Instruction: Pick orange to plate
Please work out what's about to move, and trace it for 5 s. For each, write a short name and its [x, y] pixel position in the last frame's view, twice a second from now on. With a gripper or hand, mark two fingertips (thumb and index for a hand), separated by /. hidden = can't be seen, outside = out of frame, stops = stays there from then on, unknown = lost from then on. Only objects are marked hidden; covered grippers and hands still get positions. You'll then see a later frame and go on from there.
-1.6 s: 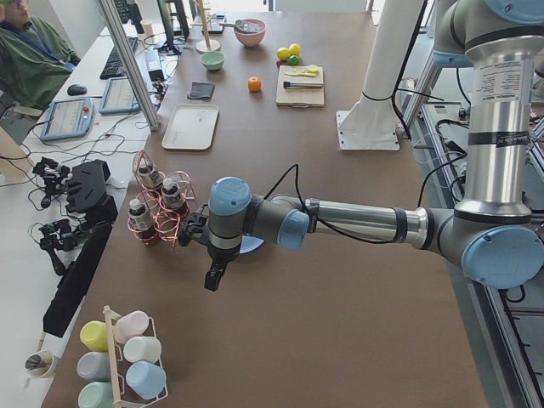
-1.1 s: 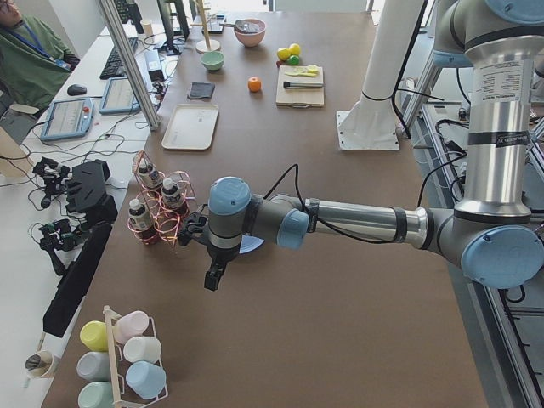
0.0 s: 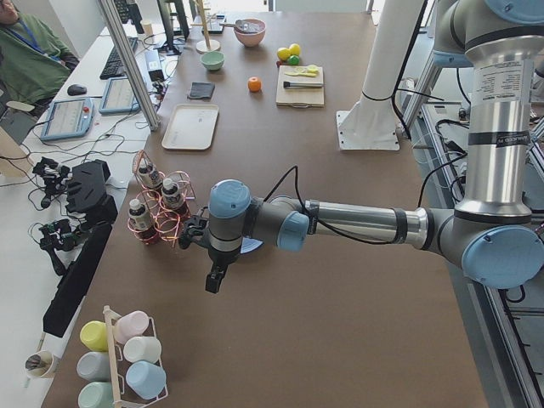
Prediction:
stick with green handle: hidden hidden hidden [52, 31] hidden hidden hidden [48, 28] [46, 21] [45, 15] hidden
hand on the left: outside outside outside [33, 63]/[47, 67] [48, 80]/[54, 84] [57, 91]/[58, 94] stops
hand on the right: outside outside outside [64, 5]/[67, 1] [61, 4]/[62, 0] [59, 4]/[58, 0] [59, 6]/[57, 1] [58, 7]/[55, 2] [56, 7]/[53, 2] stops
robot's left gripper: [216, 289]/[229, 262] [216, 289]/[229, 262] [216, 289]/[229, 262] [216, 289]/[229, 262] [216, 290]/[229, 263] [216, 290]/[229, 263] [216, 290]/[229, 263] [216, 290]/[229, 262] [216, 290]/[229, 263] [211, 287]/[226, 260] [204, 287]/[219, 261]

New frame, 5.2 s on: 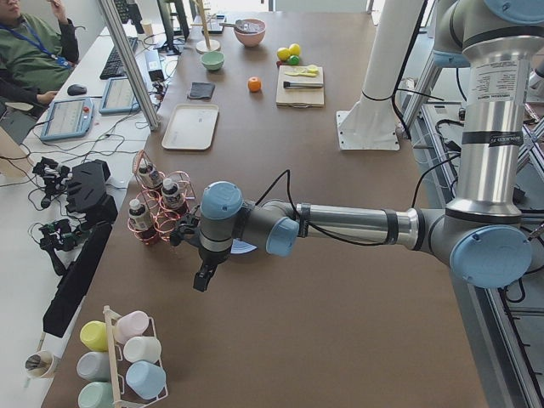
blue plate: [240, 227] [240, 227] [240, 227] [240, 227] [240, 227] [240, 227] [239, 214] [237, 198] [236, 182] [239, 158] [251, 135]
stick with green handle: hidden [59, 36] [54, 29] [48, 21] [43, 13] [45, 4] [47, 13] [50, 25] [53, 37] [48, 32] hidden
hand on the right: [52, 4]/[51, 0] [64, 7]/[63, 2] [61, 8]/[60, 2] [56, 9]/[56, 1] [52, 9]/[52, 1] [46, 11]/[47, 4] [47, 11]/[47, 4] stops
robot's left gripper: [203, 287]/[218, 261] [204, 290]/[217, 263] [218, 271]/[226, 245] [231, 261]/[237, 237] [237, 259]/[243, 237] [239, 260]/[243, 244] [241, 258]/[242, 251] [239, 247]/[239, 246] [232, 215]/[232, 214] [240, 184]/[240, 183] [256, 150]/[256, 149]
robot's right gripper: [262, 7]/[262, 1] [255, 12]/[255, 5] [249, 17]/[250, 10] [245, 22]/[246, 15] [243, 25]/[245, 18] [243, 26]/[245, 19] [243, 26]/[245, 19] [243, 26]/[245, 19] [243, 28]/[245, 21] [240, 39]/[243, 32] [241, 50]/[243, 43]

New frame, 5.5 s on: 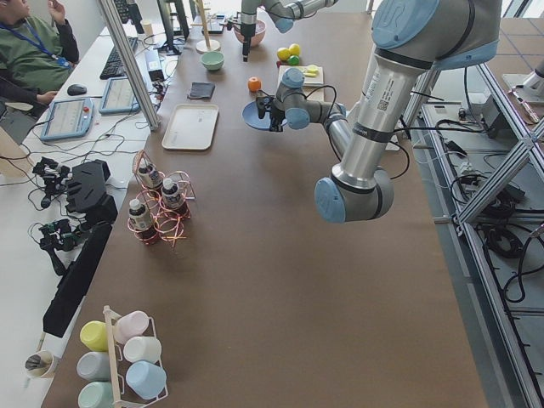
stick with green handle: hidden [56, 37] [52, 27] [48, 17] [48, 6] [46, 6] [43, 10] [43, 20] [47, 35] stops
robot's left gripper: [270, 132]/[270, 131] [273, 134]/[273, 134] [273, 136]/[271, 128] [268, 137]/[265, 120] [266, 136]/[263, 120] [265, 136]/[262, 120] [263, 137]/[260, 120] [246, 147]/[246, 130] [231, 156]/[232, 138] [224, 176]/[229, 158] [219, 189]/[226, 170]
robot's right gripper: [245, 62]/[247, 55] [248, 69]/[250, 61] [250, 73]/[252, 65] [248, 81]/[250, 72] [250, 88]/[252, 79] [251, 91]/[252, 81] [248, 90]/[250, 82] [242, 91]/[243, 84] [246, 101]/[247, 94] [259, 116]/[258, 108] [263, 127]/[263, 119]

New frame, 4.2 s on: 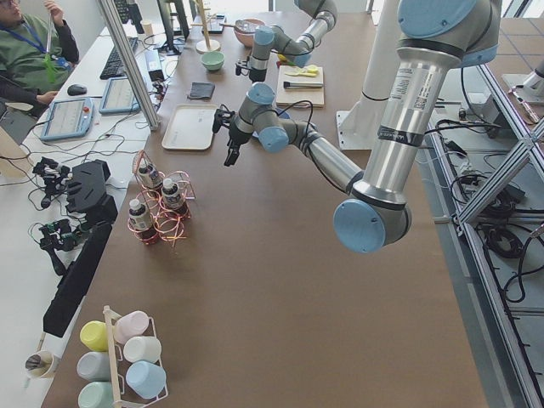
stick with green handle: [49, 43] [49, 41] [49, 39] [48, 37] [45, 23] [42, 9] [46, 18] [54, 39] [47, 32] [40, 25] [35, 19]
robot's left gripper: [227, 164]/[229, 146] [221, 184]/[227, 166] [218, 192]/[226, 174] [217, 198]/[225, 179] [210, 231]/[223, 211] [206, 278]/[223, 254] [223, 292]/[237, 264] [232, 299]/[245, 270] [240, 304]/[251, 274] stops
robot's right gripper: [251, 107]/[251, 100] [262, 122]/[262, 114] [264, 129]/[264, 120] [264, 128]/[264, 116] [260, 107]/[261, 96] [247, 68]/[249, 60] [244, 29]/[243, 22] [256, 6]/outside [264, 1]/outside stops

